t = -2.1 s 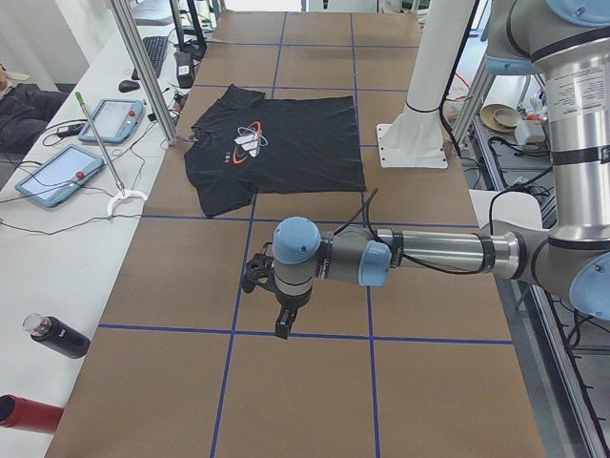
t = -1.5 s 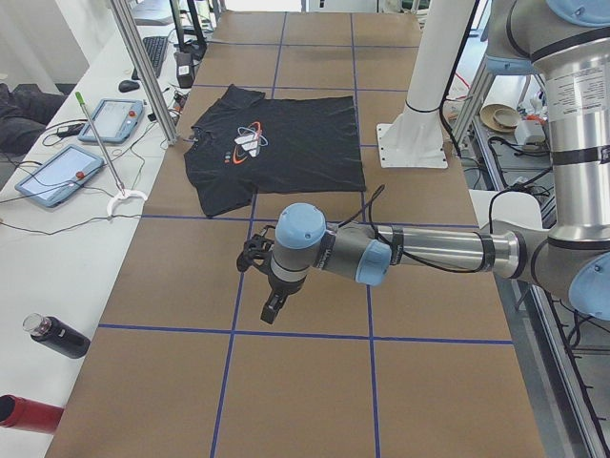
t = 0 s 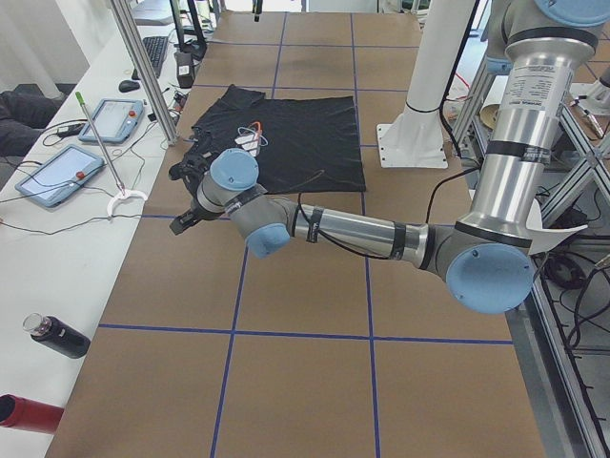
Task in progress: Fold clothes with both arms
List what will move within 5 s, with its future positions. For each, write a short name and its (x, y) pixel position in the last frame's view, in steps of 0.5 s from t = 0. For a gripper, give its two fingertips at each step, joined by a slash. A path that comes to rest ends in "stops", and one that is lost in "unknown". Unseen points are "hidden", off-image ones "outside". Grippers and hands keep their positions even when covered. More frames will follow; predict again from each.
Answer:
robot's right gripper: (258, 22)/(255, 14) (237, 53)/(237, 44) (234, 72)/(235, 64) (235, 85)/(236, 76) (234, 88)/(234, 81) (233, 88)/(233, 83) (233, 89)/(233, 84) (233, 87)/(233, 86) (234, 81)/(234, 81) (236, 101)/(236, 101) (237, 115)/(237, 115)

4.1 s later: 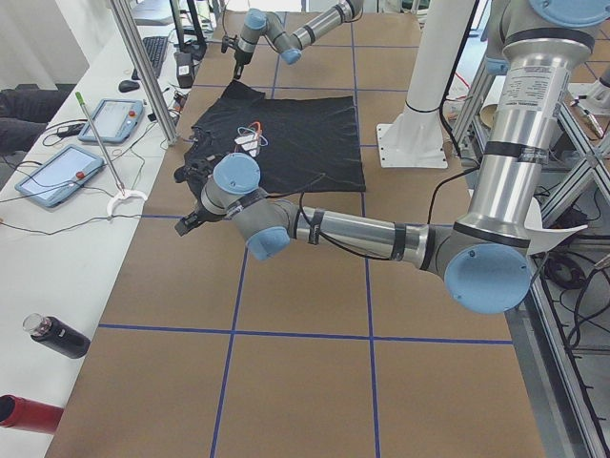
robot's left gripper: (186, 229)/(214, 213) (186, 229)/(214, 213) (186, 229)/(214, 213) (186, 228)/(213, 211) (190, 215)/(210, 195) (197, 201)/(209, 182) (195, 210)/(204, 192) (199, 215)/(206, 202) (205, 215)/(209, 206) (207, 212)/(207, 211) (206, 193)/(206, 193)
robot's right gripper: (234, 84)/(234, 84) (237, 106)/(237, 106) (237, 117)/(237, 117) (234, 119)/(238, 113) (230, 96)/(236, 83) (241, 66)/(243, 54) (256, 53)/(255, 43) stops

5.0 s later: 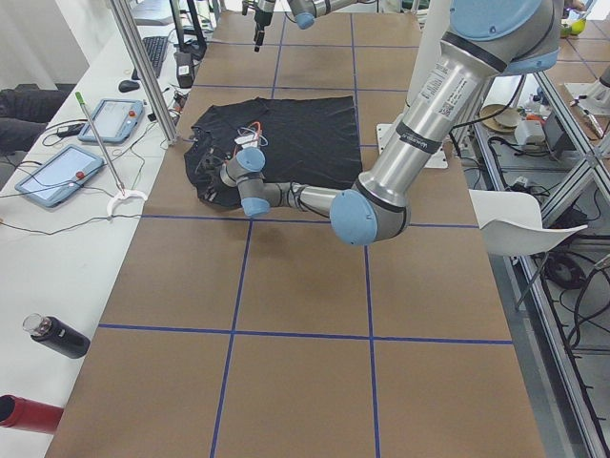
robot's left gripper: (206, 196)/(206, 196) (212, 168)/(212, 168) (221, 153)/(221, 153) (218, 148)/(219, 148) (218, 148)/(219, 144) (233, 148)/(240, 131) (268, 145)/(277, 126) (311, 156)/(316, 135) (349, 172)/(350, 151) (359, 186)/(358, 167) (359, 191)/(358, 175)
robot's right gripper: (257, 52)/(256, 43) (257, 52)/(256, 43) (257, 52)/(256, 43) (257, 53)/(256, 44) (256, 53)/(256, 44) (260, 56)/(261, 47) (289, 61)/(290, 53) (323, 72)/(324, 63) (338, 79)/(338, 69) stops

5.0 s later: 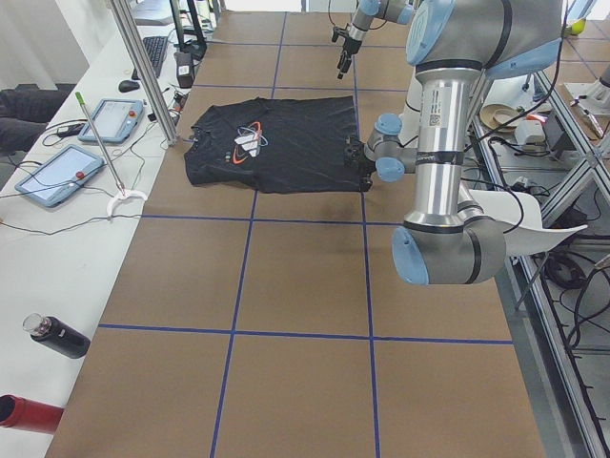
robot's left gripper: (359, 191)/(358, 174) (361, 192)/(360, 179) (361, 192)/(361, 181) (360, 184)/(360, 184) (359, 179)/(359, 178) (356, 176)/(356, 176) (354, 175)/(354, 174) (354, 175)/(354, 174) (354, 174)/(354, 173) (354, 172)/(354, 172) (363, 148)/(363, 147)
robot's right gripper: (339, 79)/(339, 70) (339, 79)/(339, 70) (339, 79)/(338, 69) (339, 78)/(338, 69) (342, 80)/(342, 71) (349, 90)/(350, 81) (351, 98)/(351, 91) (351, 100)/(351, 95) (351, 99)/(351, 97) (351, 97)/(351, 97) (351, 82)/(351, 82)

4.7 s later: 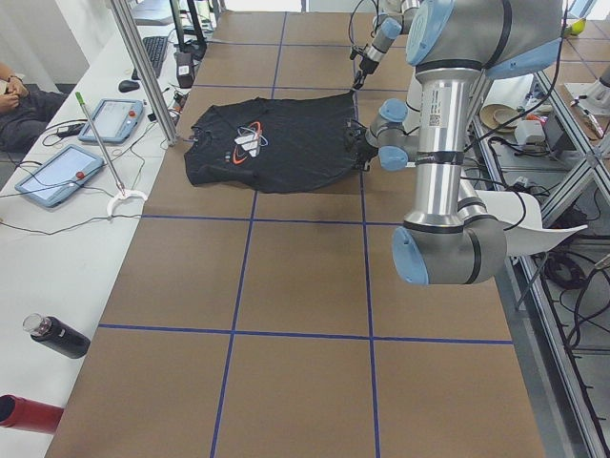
black printed T-shirt: (274, 143) (283, 142) (293, 142) (303, 141) (296, 142) (288, 143) (281, 144) (277, 145) (274, 146) stops
robot's left gripper: (355, 168)/(355, 168) (369, 136)/(369, 136) (379, 128)/(379, 128) (366, 135)/(366, 134) (328, 136)/(328, 135) (299, 136)/(299, 135) (281, 135)/(281, 135) (254, 152)/(254, 152) (234, 166)/(234, 165) (231, 173)/(232, 173) (230, 174)/(231, 171)
robot's right gripper: (350, 95)/(350, 95) (355, 73)/(355, 73) (379, 56)/(379, 56) (363, 53)/(363, 53) (322, 65)/(322, 65) (296, 62)/(296, 62) (277, 64)/(277, 64) (263, 68)/(263, 68) (259, 73)/(259, 73) (257, 81)/(257, 81) (255, 82)/(257, 79)

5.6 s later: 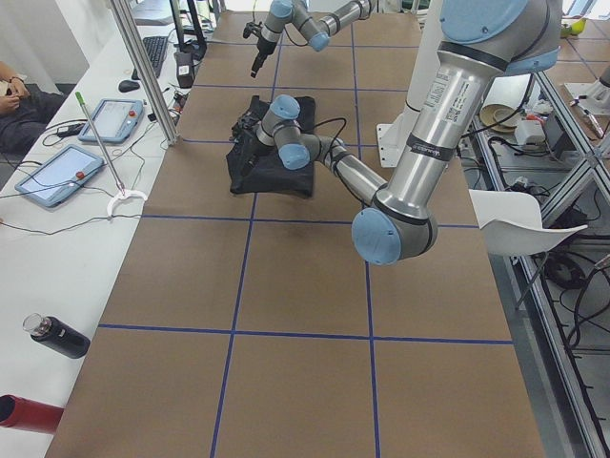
black printed T-shirt: (273, 147) (273, 147) (273, 147) (273, 147) (273, 147) (273, 147) (273, 147) (273, 148) (266, 155) (254, 167) (243, 177)
robot's left gripper: (243, 174)/(253, 159) (279, 181)/(288, 163) (295, 188)/(303, 170) (297, 192)/(303, 176) (299, 194)/(303, 184) (301, 199)/(305, 188) (304, 194)/(306, 189) (308, 189)/(308, 189) (289, 199)/(290, 199) (223, 217)/(223, 217) (181, 217)/(182, 215)

